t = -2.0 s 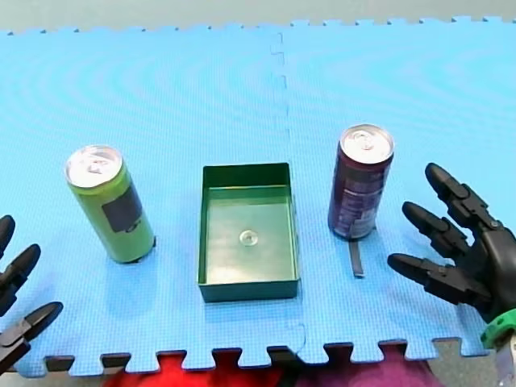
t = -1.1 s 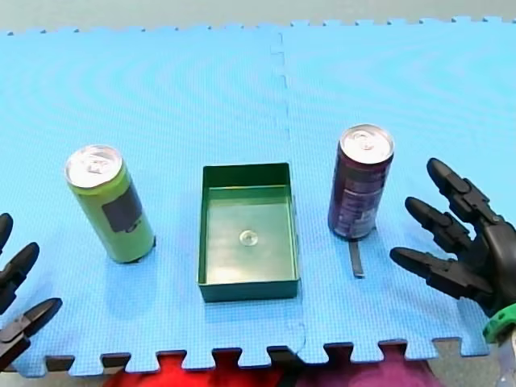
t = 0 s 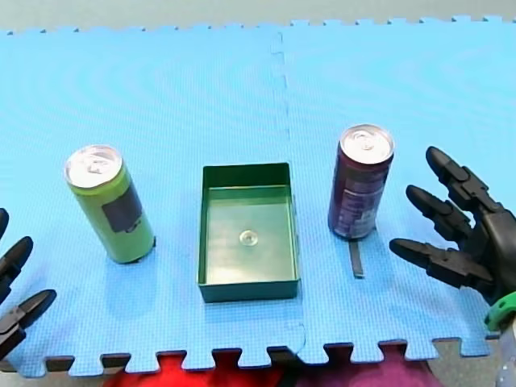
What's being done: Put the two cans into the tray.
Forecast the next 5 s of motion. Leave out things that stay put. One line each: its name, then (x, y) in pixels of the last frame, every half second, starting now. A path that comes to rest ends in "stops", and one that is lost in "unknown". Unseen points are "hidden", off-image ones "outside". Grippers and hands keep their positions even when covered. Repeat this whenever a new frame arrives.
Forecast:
robot's left hand: (31, 263) (33, 263) (34, 264) (33, 264) (30, 265) (28, 265) (26, 266) (26, 268) (23, 268) stops
robot's right hand: (404, 217) (389, 212) (380, 212) (373, 211) (370, 202) (364, 199) (359, 195) (355, 190) (355, 187) (353, 185) (351, 181)

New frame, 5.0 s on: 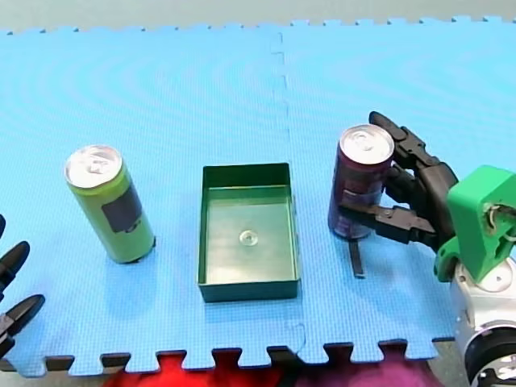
purple can: (360, 182) (360, 182) (360, 182) (360, 182) (360, 182) (351, 183) (359, 184) (367, 180) (360, 151) (362, 133) (357, 120)
robot's left hand: (21, 270) (20, 271) (18, 271) (17, 272) (12, 271) (11, 268) (10, 267) (8, 266) (8, 266) (10, 266) (12, 267)
robot's right hand: (350, 181) (349, 181) (349, 179) (348, 181) (345, 182) (328, 193) (331, 193) (337, 186) (328, 154) (330, 139) (326, 123)

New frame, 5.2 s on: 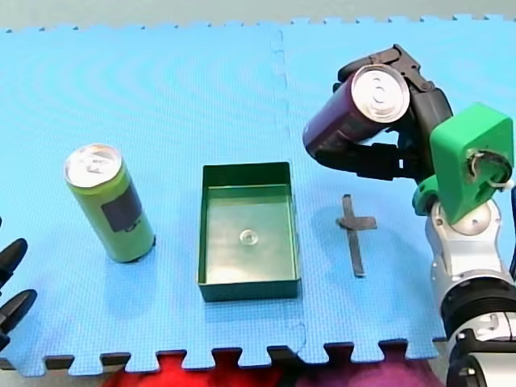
purple can: (356, 115) (335, 117) (314, 122) (299, 128) (281, 136) (275, 142) (274, 140) (273, 135) (274, 136) (274, 137) (271, 132)
robot's left hand: (13, 266) (17, 265) (18, 265) (17, 262) (18, 261) (20, 263) (21, 264) (22, 266) stops
robot's right hand: (320, 120) (299, 126) (279, 132) (255, 132) (249, 147) (247, 160) (244, 154) (249, 153) (258, 153) (258, 153) (244, 148)

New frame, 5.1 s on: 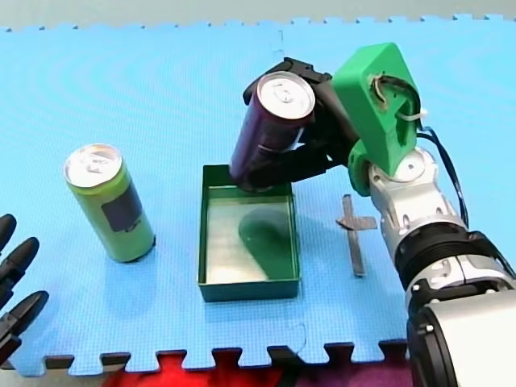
purple can: (271, 131) (273, 129) (282, 133) (282, 136) (275, 143) (272, 151) (272, 164) (271, 171) (269, 175) stops
robot's left hand: (24, 267) (26, 267) (29, 268) (31, 268) (34, 266) (38, 269) (40, 275) stops
robot's right hand: (244, 147) (247, 148) (262, 155) (259, 156) (249, 163) (249, 174) (254, 187) (254, 190) (249, 192) stops

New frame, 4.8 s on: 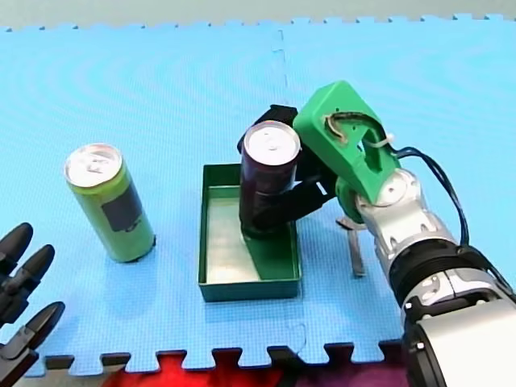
purple can: (268, 177) (270, 178) (270, 179) (270, 180) (269, 182) (265, 184) (255, 186) stops
robot's right hand: (248, 195) (252, 195) (253, 197) (252, 198) (249, 202) (246, 201) (246, 203) (245, 200) (252, 195) (269, 190) (277, 186)

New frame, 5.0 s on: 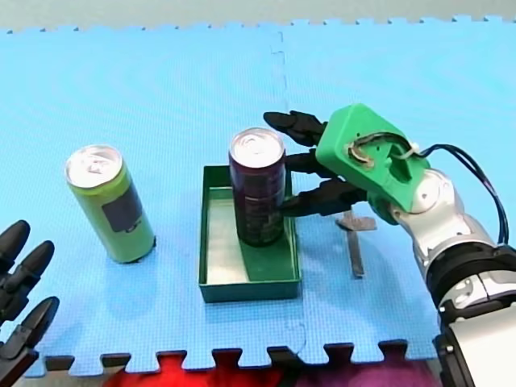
robot's left hand: (34, 275) (32, 275) (28, 276) (26, 278) (30, 251) (38, 245) (29, 232) (43, 242) (54, 257) (50, 237) (56, 234)
robot's right hand: (278, 186) (300, 181) (324, 179) (342, 175) (339, 197) (336, 221) (335, 229) (335, 234) stops

